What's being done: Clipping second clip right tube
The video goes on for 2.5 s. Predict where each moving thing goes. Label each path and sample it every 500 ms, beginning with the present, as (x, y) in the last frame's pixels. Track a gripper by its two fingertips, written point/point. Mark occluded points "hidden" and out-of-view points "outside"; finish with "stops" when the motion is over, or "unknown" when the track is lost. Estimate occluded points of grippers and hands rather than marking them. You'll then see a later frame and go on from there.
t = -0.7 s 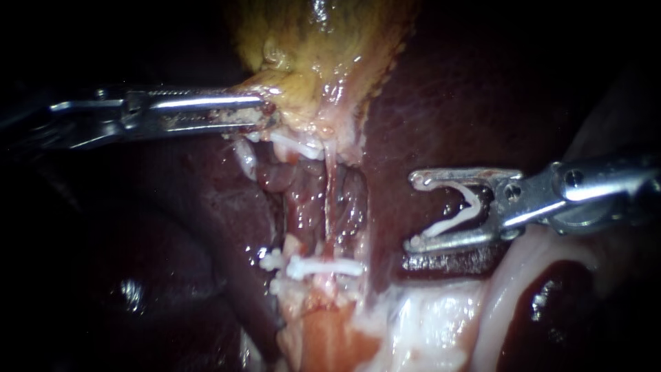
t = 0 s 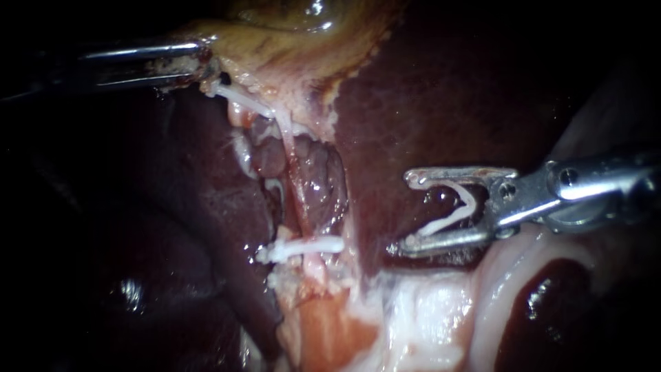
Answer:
white surgical clip: (446, 209) (385, 200) (344, 221) (308, 244) (297, 269) (295, 273)
thin pink tube: (296, 183) (296, 184) (293, 185) (288, 186) (280, 194) (287, 196)
right gripper: (406, 178)/(393, 249) (347, 174)/(337, 239) (304, 197)/(295, 259) (263, 224)/(259, 285) (249, 250)/(251, 310) (250, 274)/(250, 295)

